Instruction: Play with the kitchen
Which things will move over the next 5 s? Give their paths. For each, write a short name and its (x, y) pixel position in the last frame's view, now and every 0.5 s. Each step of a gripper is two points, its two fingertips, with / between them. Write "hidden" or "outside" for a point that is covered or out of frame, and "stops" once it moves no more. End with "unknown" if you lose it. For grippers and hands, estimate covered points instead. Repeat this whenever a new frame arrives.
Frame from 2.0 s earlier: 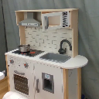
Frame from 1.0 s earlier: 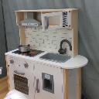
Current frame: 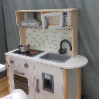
white robot gripper: (0, 62)/(6, 64) (3, 61)/(10, 63) (5, 61)/(12, 62) (6, 60)/(13, 62) (6, 60)/(13, 62) (7, 60)/(13, 62) (8, 59)/(13, 63) (8, 58)/(13, 64) (9, 58)/(13, 64) (9, 58)/(13, 65) (9, 57)/(13, 65)

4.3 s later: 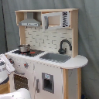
white robot gripper: (9, 58)/(13, 65) (9, 58)/(13, 65) (9, 57)/(13, 65) (9, 57)/(13, 65) (8, 58)/(12, 66) (8, 58)/(11, 67) (6, 60)/(10, 69) (5, 55)/(9, 64) (3, 50)/(9, 60) (2, 45)/(8, 55) (1, 40)/(7, 51)

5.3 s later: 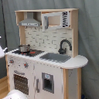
white robot gripper: (1, 37)/(7, 48) (0, 33)/(5, 44) (0, 28)/(3, 41) (0, 24)/(1, 37) outside outside (0, 16)/(5, 31) (7, 14)/(12, 29) (16, 14)/(20, 28) (24, 14)/(27, 28) (29, 14)/(30, 26)

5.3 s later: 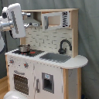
white robot gripper: (30, 15)/(31, 24) (33, 16)/(33, 19) (38, 17)/(38, 19) (43, 19)/(43, 21) (47, 20)/(47, 22) (49, 19)/(49, 21) (53, 19)/(53, 21) (56, 20)/(56, 22) (58, 22)/(58, 24) (55, 21)/(55, 23) (50, 20)/(51, 22)

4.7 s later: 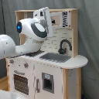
white toy microwave door: (56, 21) (55, 20) (54, 20) (53, 20) (54, 19) (54, 19) (55, 19) (55, 19) (56, 19) stops
white robot gripper: (54, 21)/(54, 23) (49, 19)/(49, 21) (43, 18)/(43, 20) (39, 17)/(39, 19) (39, 17)/(40, 18) (41, 17)/(42, 19) (42, 16)/(43, 18) (44, 15)/(44, 17) (45, 16)/(45, 17) (45, 15)/(45, 18) (44, 14)/(44, 20)

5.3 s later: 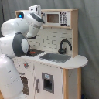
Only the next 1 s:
white robot gripper: (43, 13)/(43, 22) (40, 12)/(41, 23) (39, 12)/(40, 24)

